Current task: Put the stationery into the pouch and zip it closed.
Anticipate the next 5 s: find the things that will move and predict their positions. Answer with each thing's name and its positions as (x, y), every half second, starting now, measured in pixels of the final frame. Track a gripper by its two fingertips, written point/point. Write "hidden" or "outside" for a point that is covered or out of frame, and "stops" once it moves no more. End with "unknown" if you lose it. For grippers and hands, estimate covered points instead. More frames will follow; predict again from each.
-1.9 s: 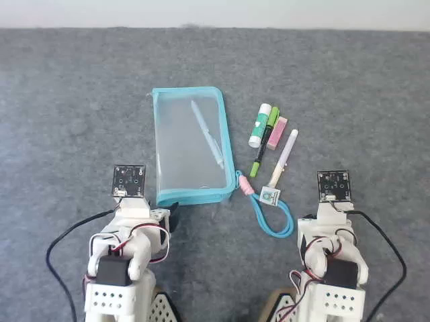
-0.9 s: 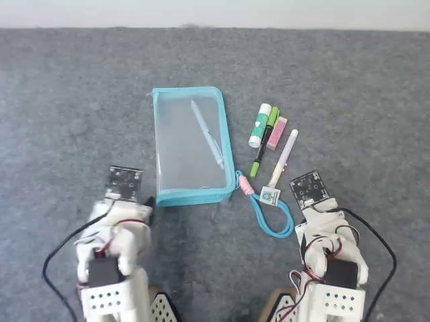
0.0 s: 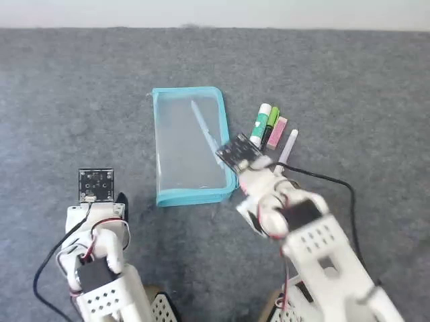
blue mesh zipper pouch: (193, 146) (192, 145) (192, 144) (191, 144) (188, 129) (189, 128) (193, 133) (196, 143) (194, 152) (178, 149) (162, 146)
light blue pen: (208, 134) (207, 133) (207, 131) (206, 130) (205, 118) (205, 116) (211, 122) (216, 132) (214, 139) (197, 136) (181, 133)
left gripper: (95, 191)/(122, 193) (95, 189)/(121, 191) (94, 188)/(121, 190) (93, 187)/(120, 189) (120, 163)/(154, 171) (118, 154)/(159, 162) (115, 152)/(157, 161) (123, 155)/(158, 166) (130, 157)/(156, 171) (120, 158)/(140, 169) (111, 159)/(125, 167)
right gripper: (243, 189)/(259, 176) (241, 184)/(254, 174) (240, 179)/(249, 172) (238, 174)/(245, 170) (242, 147)/(248, 143) (244, 147)/(250, 143) (245, 158)/(251, 154) (241, 181)/(250, 174) (239, 200)/(251, 190) (253, 180)/(269, 172) (268, 161)/(287, 155)

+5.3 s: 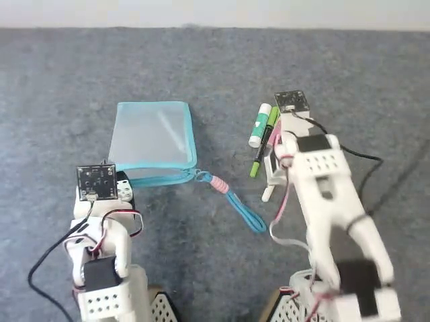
blue mesh zipper pouch: (153, 144) (153, 144) (153, 144) (153, 143) (153, 143) (153, 143) (157, 140) (164, 137) (171, 138) (178, 140) (174, 141)
lavender and cream pen: (280, 165) (280, 165) (275, 166) (269, 145) (204, 201) (191, 192) (171, 169) (162, 152) (160, 141) (157, 129) (154, 129)
green and white glue stick: (260, 125) (260, 125) (253, 124) (249, 123) stops
light blue pen: (171, 131) (171, 131) (171, 131) (171, 130) (171, 130) (171, 130) (171, 130) hidden hidden (191, 123) (189, 126)
left gripper: (105, 160)/(116, 166) (105, 160)/(116, 166) (105, 160)/(116, 166) (107, 161)/(117, 166) (107, 161)/(117, 166) (107, 161)/(117, 167) (114, 161)/(124, 167) (127, 160)/(136, 166) (136, 162)/(144, 168) (144, 164)/(153, 170) (136, 165)/(145, 170)
right gripper: (276, 149)/(298, 145) (267, 154)/(286, 151) (271, 154)/(279, 152) (265, 139)/(273, 135) (197, 200)/(202, 193) (186, 191)/(190, 185) (165, 168)/(171, 161) (167, 152)/(174, 145) (192, 145)/(202, 136) (216, 137)/(230, 126) (248, 134)/(264, 128)

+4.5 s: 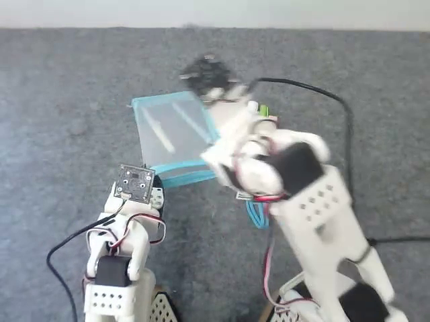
blue mesh zipper pouch: (178, 140) (174, 141) (170, 142) stops
lavender and cream pen: (157, 129) (154, 129) (151, 129) stops
pink eraser: (271, 132) hidden hidden hidden (272, 132) (273, 133) (275, 136) (275, 138) (235, 174) (197, 193) (176, 185)
light blue pen: (191, 123) (189, 126) (186, 127) (183, 129) stops
left gripper: (144, 164)/(153, 170) (136, 165)/(145, 170) (129, 165)/(137, 170) (123, 165)/(132, 170) (122, 165)/(130, 170) (122, 165)/(130, 170) (122, 165)/(130, 170) (122, 165)/(130, 170) (122, 165)/(130, 170) (124, 165)/(132, 170) (126, 164)/(134, 170)
right gripper: (216, 137)/(230, 126) (248, 134)/(264, 128) (265, 130)/(282, 127) (258, 125)/(275, 121) (263, 125)/(279, 123) (265, 129)/(280, 127) (268, 132)/(281, 131) (269, 134)/(281, 131) (228, 172)/(237, 165) (189, 192)/(196, 184) (169, 184)/(176, 176)

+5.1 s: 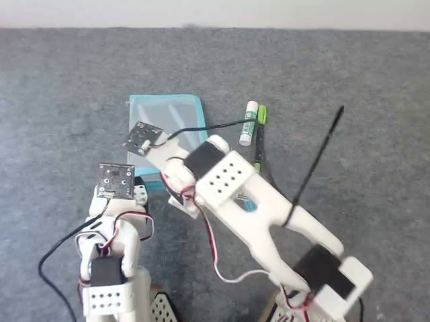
blue mesh zipper pouch: (168, 142) (164, 139) (161, 138) (159, 138) (158, 138) (161, 140) stops
lavender and cream pen: (149, 130) (145, 131) (142, 131) (140, 132) (138, 132) (142, 131) stops
pink eraser: (172, 184) hidden hidden hidden hidden (176, 144) (174, 139) (172, 134) (166, 128) (164, 125) (163, 123)
light blue pen: (183, 129) hidden hidden hidden hidden (173, 125) stops
left gripper: (126, 164)/(134, 170) (128, 164)/(136, 169) (130, 164)/(138, 169) (132, 165)/(140, 169) (135, 165)/(142, 170) (136, 166)/(143, 170) (131, 165)/(139, 170) (128, 164)/(135, 170) stops
right gripper: (165, 182)/(172, 174) (164, 165)/(172, 157) (164, 154)/(173, 146) (164, 153)/(176, 143) (163, 150)/(178, 138) (179, 137)/(195, 125) (218, 139)/(234, 130) (249, 141)/(266, 135) (250, 142)/(264, 137) (259, 141)/(269, 138) (251, 144)/(259, 141)

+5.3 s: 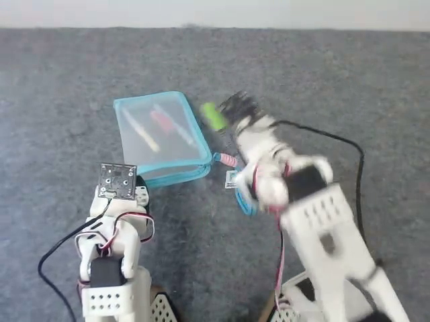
blue mesh zipper pouch: (161, 140) (161, 140) (161, 140) (161, 140) (161, 140) (155, 137) stops
lavender and cream pen: (141, 130) (141, 130) (141, 130) (141, 130) (141, 130) (135, 130) stops
pink eraser: (163, 121) (163, 121) (163, 121) (163, 121) hidden hidden (141, 111) stops
green and black marker: (235, 148) (196, 195) (199, 198) (190, 187) (175, 167) (166, 157) (165, 147) (166, 144) stops
light blue pen: (174, 125) (174, 125) (174, 125) (174, 125) hidden hidden (165, 121) stops
right gripper: (232, 150)/(239, 145) (196, 199)/(200, 192) (197, 201)/(201, 194) (187, 189)/(192, 182) (171, 168)/(176, 162) (160, 154)/(170, 146) (179, 136)/(193, 126) (217, 120)/(235, 111) (235, 120)/(255, 114) (242, 126)/(259, 122) (252, 120)/(264, 117)

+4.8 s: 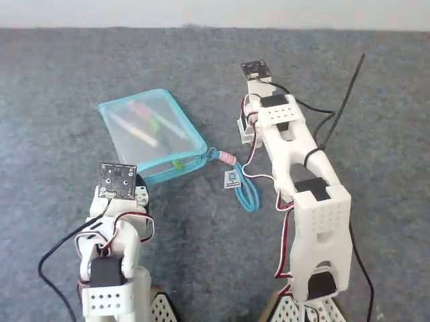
blue mesh zipper pouch: (153, 136) (153, 136) (153, 137) (153, 137) (153, 137) (153, 137) (144, 135) (143, 135) (149, 137) (147, 147) (149, 143)
lavender and cream pen: (132, 129) (132, 129) (134, 129) (134, 129) (134, 129) hidden hidden hidden (132, 128) (137, 141) (139, 134)
pink eraser: (141, 111) (141, 111) (140, 111) (140, 111) (140, 111) (140, 111) hidden hidden (137, 113) (149, 125) (148, 119)
green and white glue stick: hidden hidden (213, 189) (196, 209) hidden hidden hidden hidden (128, 137) (128, 136) (129, 131)
light blue pen: (165, 121) (165, 121) (165, 121) (165, 121) (165, 121) (165, 121) hidden hidden hidden (169, 136) (169, 132)
left gripper: (127, 164)/(134, 169) (127, 164)/(134, 169) (128, 164)/(135, 170) (128, 164)/(135, 170) (128, 164)/(135, 170) (128, 164)/(135, 170) (126, 164)/(134, 170) (125, 164)/(133, 169) (123, 162)/(131, 167) (98, 156)/(107, 160) (102, 156)/(112, 162)
right gripper: (251, 125)/(264, 123) (252, 113)/(265, 109) (211, 194)/(220, 185) (189, 209)/(197, 198) (170, 191)/(178, 181) (150, 173)/(159, 164) (134, 159)/(145, 148) (137, 143)/(150, 130) (163, 131)/(178, 118) (223, 163)/(239, 151) (215, 188)/(230, 174)

